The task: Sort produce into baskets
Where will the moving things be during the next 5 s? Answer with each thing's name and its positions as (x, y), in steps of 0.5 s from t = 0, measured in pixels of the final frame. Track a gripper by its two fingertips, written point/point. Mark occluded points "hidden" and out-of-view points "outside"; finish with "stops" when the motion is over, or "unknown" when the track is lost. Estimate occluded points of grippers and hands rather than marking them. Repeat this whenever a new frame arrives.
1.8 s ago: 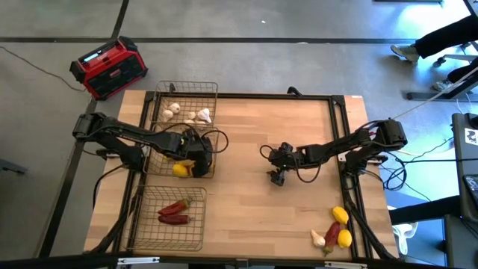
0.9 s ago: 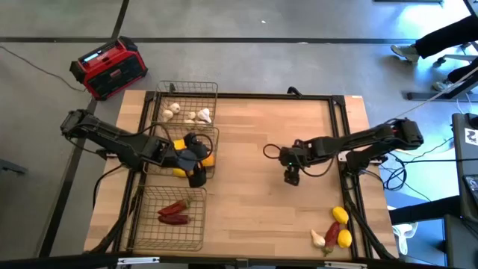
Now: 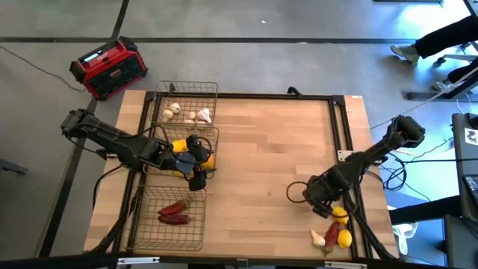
yellow lemon: (340, 215) (340, 215) (340, 216) (341, 217) hidden (268, 165) (259, 165) (248, 167) (246, 170) (245, 168) (232, 160)
robot's left gripper: (214, 154)/(216, 169) (214, 154)/(216, 169) (214, 154)/(216, 169) (214, 154)/(216, 169) (217, 153)/(219, 169) (220, 153)/(222, 169) (228, 158)/(231, 173) (240, 162)/(242, 178) (248, 163)/(249, 178) (248, 165)/(249, 175) (234, 159)/(236, 168)
robot's right gripper: (326, 210)/(334, 196) (336, 218)/(345, 204) (336, 221)/(344, 208) (336, 219)/(339, 213) (312, 203)/(314, 196) (278, 178)/(279, 170) (251, 167)/(253, 159) (245, 171)/(246, 162) (244, 173)/(244, 164) (244, 175)/(244, 164) (246, 178)/(248, 160)

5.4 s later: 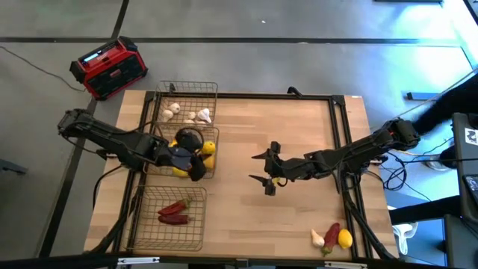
yellow lemon: (208, 147) (198, 140) hidden hidden (208, 146) stops
red and black radio: (110, 68) (110, 68) (110, 68) (110, 68) (110, 68) (110, 68) (110, 68) (104, 66) (69, 64) (21, 92) (1, 123)
robot's left gripper: (208, 148)/(212, 156) (193, 141)/(199, 147) (193, 141)/(200, 145) (192, 139)/(201, 146) (192, 139)/(202, 148) (203, 144)/(211, 155) stops
robot's right gripper: (249, 175)/(252, 158) (249, 176)/(251, 160) (249, 176)/(252, 160) (249, 176)/(252, 160) (249, 176)/(252, 160) (271, 191)/(271, 176) (295, 210)/(298, 196) (306, 227)/(315, 216) (312, 238)/(322, 227) (315, 235)/(318, 232) (313, 224)/(313, 224)

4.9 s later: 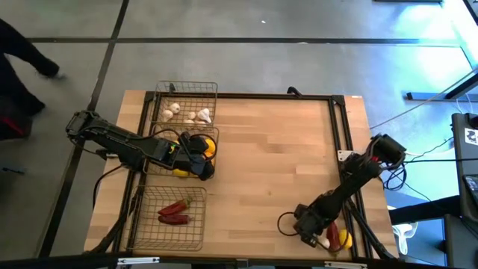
red and black radio: (0, 120) (4, 133) (6, 136) stops
robot's right gripper: (314, 228)/(314, 227) (300, 199)/(300, 199) (309, 223)/(312, 218) (317, 231)/(322, 225) (318, 232)/(322, 227) (319, 235)/(322, 229) (320, 243)/(324, 235) (317, 249)/(324, 238) (319, 242)/(323, 236) (306, 209)/(308, 203) (282, 167)/(284, 161)

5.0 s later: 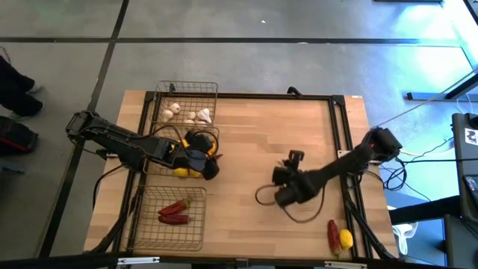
white garlic bulb: hidden (264, 155) (254, 155) (252, 161) (249, 164) (249, 166) (248, 167) (233, 140) (208, 110) hidden hidden
robot's left gripper: (214, 143)/(221, 155) (223, 142)/(230, 155) (242, 148)/(248, 161) (245, 149)/(249, 163) (248, 158)/(249, 169) (249, 161)/(250, 166) (250, 163)/(250, 164) (235, 140)/(235, 141) (206, 102)/(208, 103) (194, 101)/(195, 102) (192, 106)/(194, 106)
robot's right gripper: (282, 167)/(284, 161) (261, 158)/(262, 152) (250, 160)/(250, 154) (249, 165)/(248, 159) (246, 169)/(245, 162) (246, 170)/(245, 163) stops

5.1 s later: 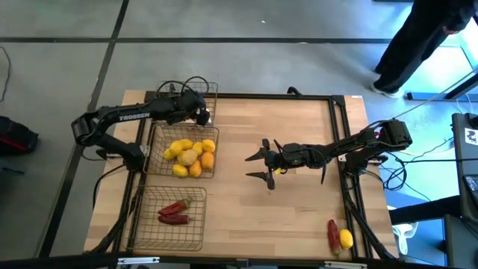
robot's left gripper: (192, 107)/(193, 108) (192, 109)/(194, 111) (193, 109)/(199, 112) (202, 119)/(207, 124) (209, 136)/(213, 142) (210, 138)/(214, 144) (211, 138)/(214, 144) (212, 140)/(216, 146) stops
robot's right gripper: (246, 173)/(245, 160) (246, 173)/(245, 160) (246, 173)/(245, 160) (246, 173)/(245, 160) (255, 178)/(253, 165) (289, 202)/(288, 190) (307, 218)/(309, 208) (326, 234)/(334, 226) (331, 230)/(341, 222) (331, 235)/(340, 227) (327, 231)/(331, 227)

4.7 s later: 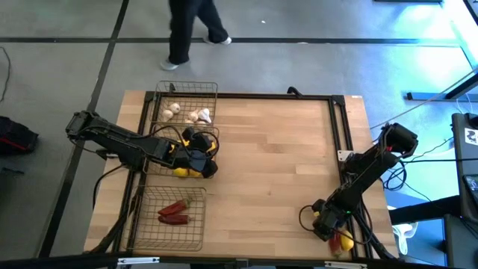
red pepper: (335, 239) (332, 236) (311, 204) (282, 177) (271, 173) (271, 173) (270, 172) (262, 170) (257, 168) stops
robot's left gripper: (214, 142)/(217, 148) (214, 142)/(218, 148) (215, 142)/(218, 148) (218, 143)/(222, 149) (223, 148)/(226, 154) (228, 161)/(228, 161) (229, 151)/(229, 162) (232, 152)/(234, 167) (243, 162)/(244, 178) (255, 169)/(256, 184) (259, 162)/(260, 175)
robot's right gripper: (330, 235)/(339, 227) (322, 228)/(324, 224) (296, 201)/(297, 197) (279, 178)/(280, 174) (269, 175)/(270, 171) (269, 175)/(270, 170) (269, 174)/(270, 169) (257, 171)/(258, 166) (253, 169)/(253, 164) stops

